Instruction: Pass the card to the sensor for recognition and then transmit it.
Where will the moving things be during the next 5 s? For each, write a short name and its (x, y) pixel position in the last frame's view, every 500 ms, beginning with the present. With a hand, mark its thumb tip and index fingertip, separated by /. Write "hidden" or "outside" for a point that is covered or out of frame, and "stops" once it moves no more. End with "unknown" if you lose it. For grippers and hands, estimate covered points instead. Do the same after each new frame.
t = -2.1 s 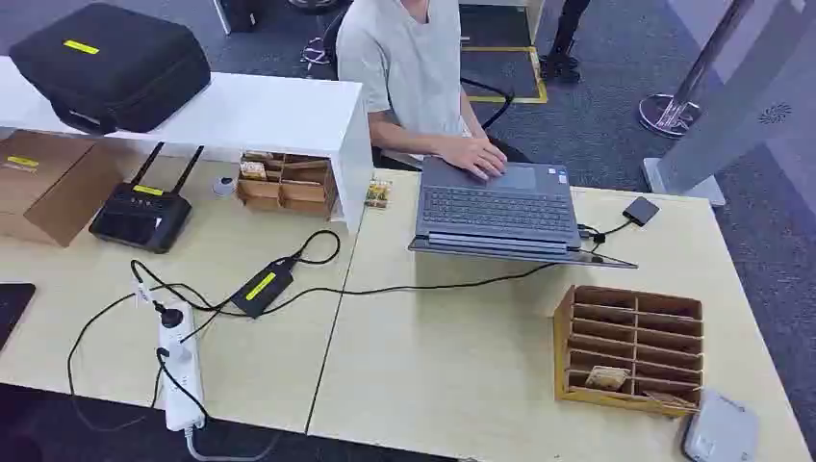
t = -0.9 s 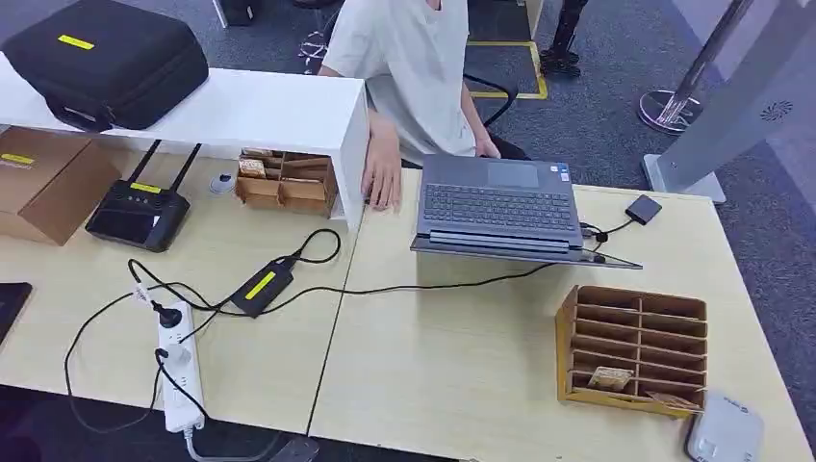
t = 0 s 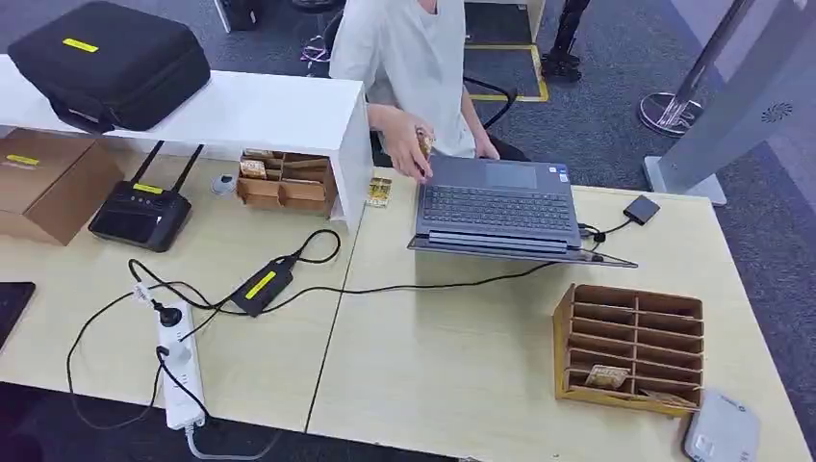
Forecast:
human hand on the left: (431, 137)/(431, 175) (426, 143)/(447, 167) (421, 76)/(439, 98) (422, 0)/(433, 8) (423, 0)/(434, 9) (424, 0)/(436, 9) (426, 0)/(437, 9) (427, 0)/(439, 9) (428, 0)/(441, 9) (484, 58)/(494, 69) (539, 117)/(547, 129)

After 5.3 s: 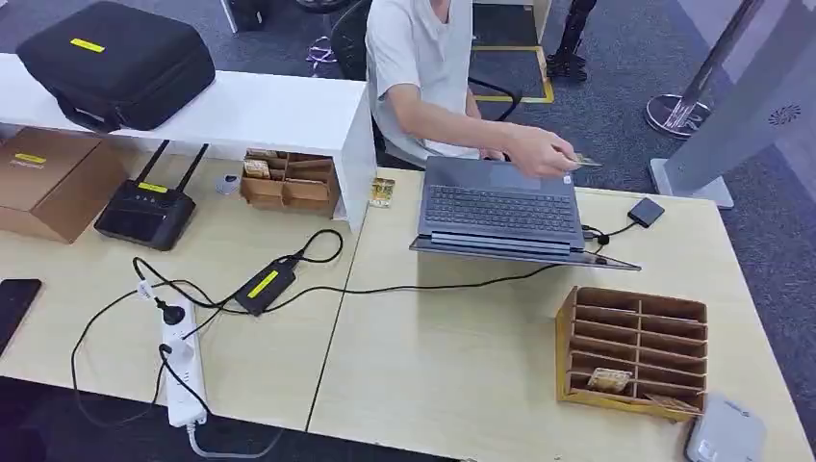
yellow printed card: (579, 160) (655, 175) (658, 185) (659, 206) (662, 262) (656, 290) (651, 299) (649, 291) (657, 288) (743, 319) hidden
human hand on the left: (573, 152)/(579, 165) (631, 170)/(634, 179) (635, 176)/(636, 186) (630, 190)/(628, 200) (630, 242)/(621, 249) (625, 274)/(615, 281) (618, 274)/(612, 281) (608, 233)/(612, 242) (601, 153)/(608, 163) (517, 61)/(524, 70) (463, 46)/(471, 55)
five-fingered robot hand: outside outside outside outside (699, 325)/(709, 255) (671, 323)/(672, 242) (648, 316)/(643, 241) (643, 304)/(639, 264) (652, 299)/(647, 280) (749, 331)/(743, 313) outside

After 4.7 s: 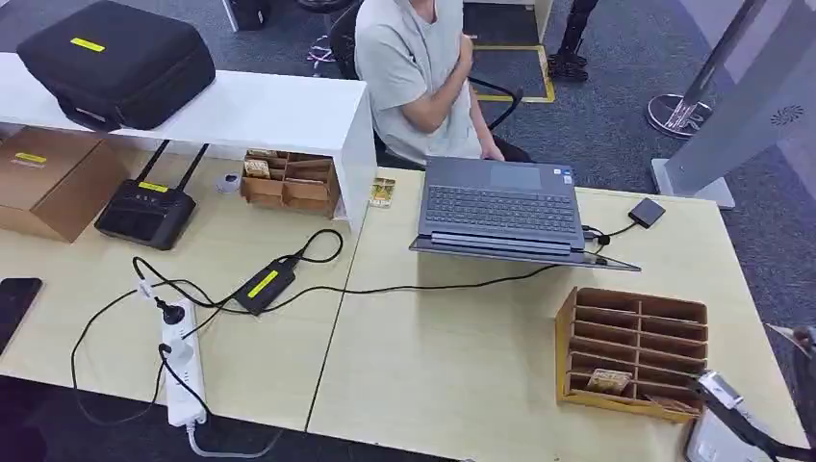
yellow printed card: (794, 338) hidden (801, 401) (775, 419) (745, 430) (728, 439) (724, 438) hidden hidden hidden (743, 162)
human hand on the left: (463, 38)/(471, 45) (463, 51)/(471, 61) (462, 58)/(470, 69) (467, 74)/(475, 87) (479, 99)/(487, 115) (489, 119)/(494, 135) (491, 123)/(497, 139) (491, 121)/(497, 137) (491, 119)/(498, 136) (508, 118)/(513, 133) (574, 115)/(573, 129)
five-fingered robot hand: (806, 350)/(799, 333) outside outside (768, 428)/(766, 411) (740, 440)/(740, 424) (724, 445)/(724, 430) (720, 443)/(719, 428) outside outside outside (749, 174)/(748, 155)

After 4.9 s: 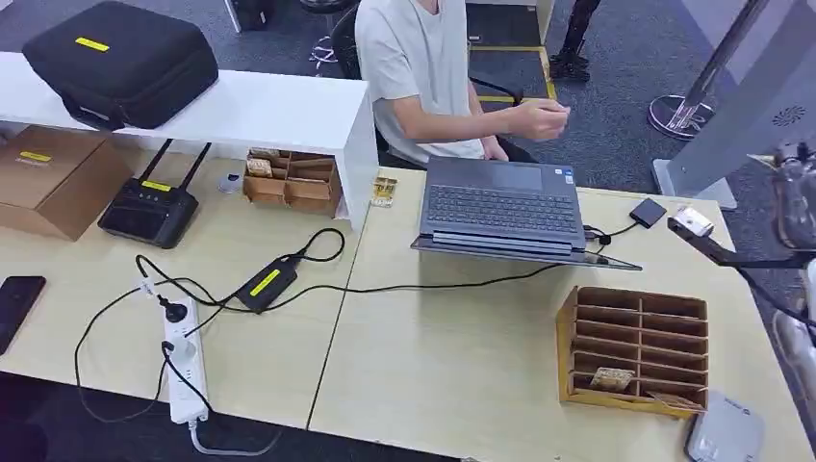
yellow printed card: (774, 162) (617, 161) (562, 148) (495, 136) (443, 147) (408, 174) (386, 191) stops
human hand on the left: (567, 110)/(565, 120) (599, 137)/(607, 163) (547, 138)/(550, 153) (484, 134)/(481, 142) (447, 133)/(445, 146) (433, 137)/(436, 159) (440, 141)/(447, 165) (479, 147)/(486, 161) (486, 154)/(492, 163) (491, 151)/(497, 161) (467, 158)/(476, 167)
five-fingered robot hand: (780, 175)/(780, 156) (626, 170)/(621, 152) (591, 174)/(584, 134) (592, 194)/(584, 128) (617, 246)/(622, 173) (639, 311)/(667, 246) (649, 359)/(690, 297) (639, 383)/(679, 314) (630, 385)/(664, 314) (626, 387)/(654, 314) (632, 422)/(658, 341)

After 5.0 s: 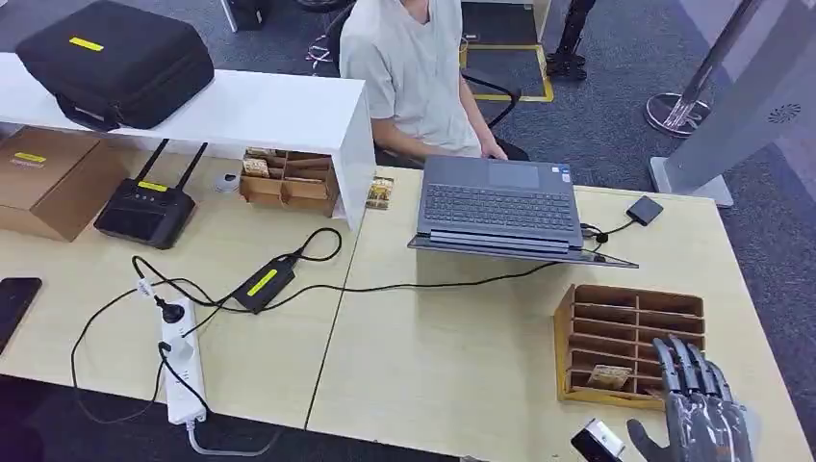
five-fingered robot hand: (632, 422)/(658, 341) (633, 409)/(657, 330) (634, 396)/(656, 319) (635, 388)/(656, 313) (636, 402)/(657, 325) (642, 410)/(664, 333) (658, 412)/(681, 335) (674, 418)/(697, 342) (683, 409)/(702, 361) (683, 398)/(693, 370) (681, 395)/(690, 371)

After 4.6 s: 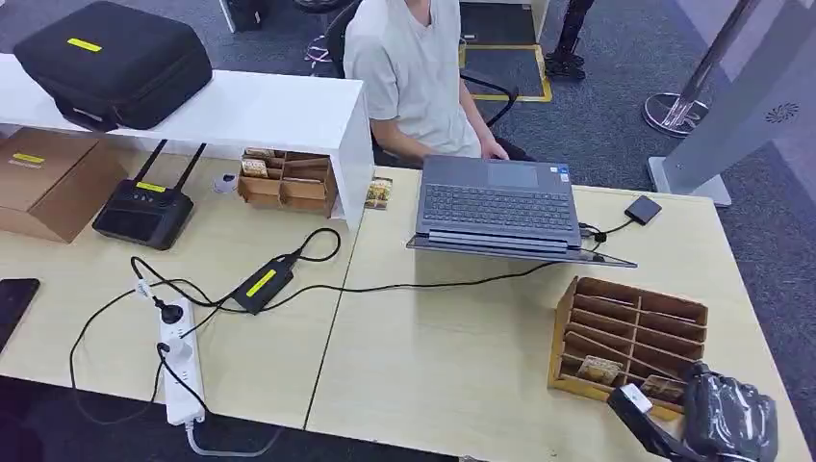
five-fingered robot hand: (682, 396)/(691, 371) (681, 395)/(690, 371) (678, 392)/(692, 362) (672, 386)/(698, 338) (666, 380)/(704, 315) (656, 367)/(695, 299) (647, 352)/(683, 284) (646, 344)/(679, 274) (653, 340)/(681, 267) (657, 331)/(684, 257) (653, 338)/(678, 266)

